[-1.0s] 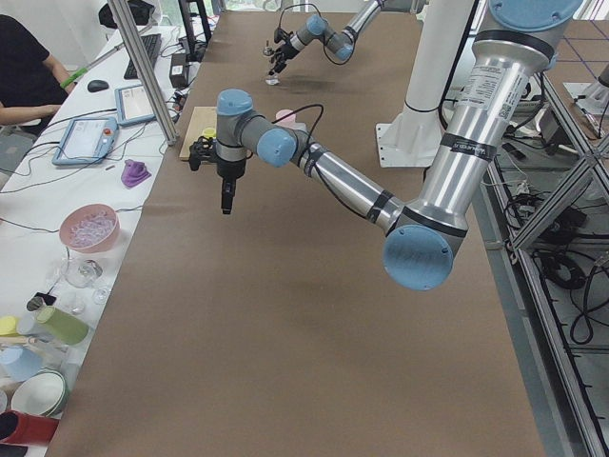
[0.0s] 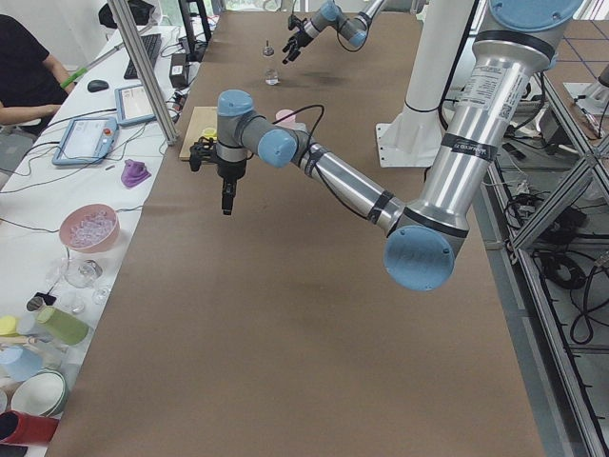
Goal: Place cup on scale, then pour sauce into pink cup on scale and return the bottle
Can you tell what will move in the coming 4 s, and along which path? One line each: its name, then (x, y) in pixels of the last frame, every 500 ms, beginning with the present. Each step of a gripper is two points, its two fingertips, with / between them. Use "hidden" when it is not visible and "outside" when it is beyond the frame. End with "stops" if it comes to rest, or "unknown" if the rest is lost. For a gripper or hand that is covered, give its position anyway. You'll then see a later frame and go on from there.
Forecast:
robot's left gripper: (227, 214)/(231, 193) (228, 217)/(231, 195) (219, 238)/(224, 216) (224, 277)/(233, 249) (238, 317)/(246, 285) (249, 325)/(255, 292) (252, 331)/(256, 297) (259, 335)/(262, 301) (261, 336)/(264, 302)
robot's right gripper: (284, 63)/(284, 52) (296, 44)/(295, 36) (295, 14)/(292, 8) (300, 12)/(297, 4) (303, 7)/outside stops

